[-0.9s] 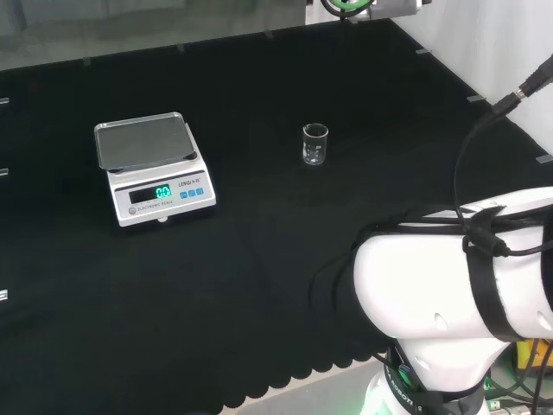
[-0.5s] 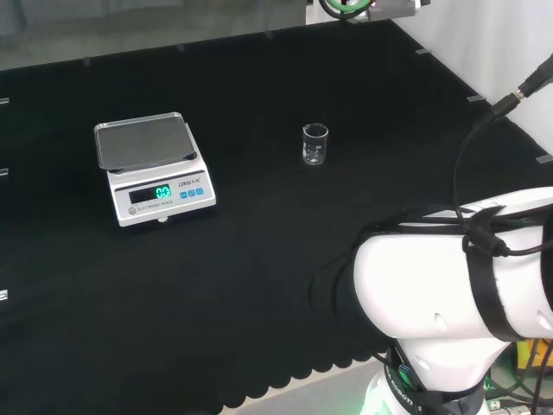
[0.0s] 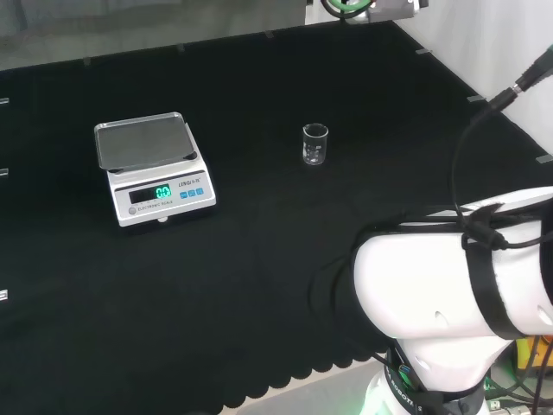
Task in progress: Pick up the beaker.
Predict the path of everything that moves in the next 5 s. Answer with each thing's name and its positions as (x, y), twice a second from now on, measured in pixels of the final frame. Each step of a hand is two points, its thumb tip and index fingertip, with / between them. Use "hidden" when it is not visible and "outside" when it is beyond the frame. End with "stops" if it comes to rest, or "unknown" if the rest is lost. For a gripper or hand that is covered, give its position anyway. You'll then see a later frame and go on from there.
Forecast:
robot hand: outside outside (283, 27)/(321, 2) (285, 54)/(319, 25) (289, 72)/(318, 45) (293, 88)/(321, 66) (296, 101)/(324, 83) (293, 112)/(322, 93) (291, 123)/(319, 104) (295, 136)/(321, 113) (295, 145)/(318, 117)

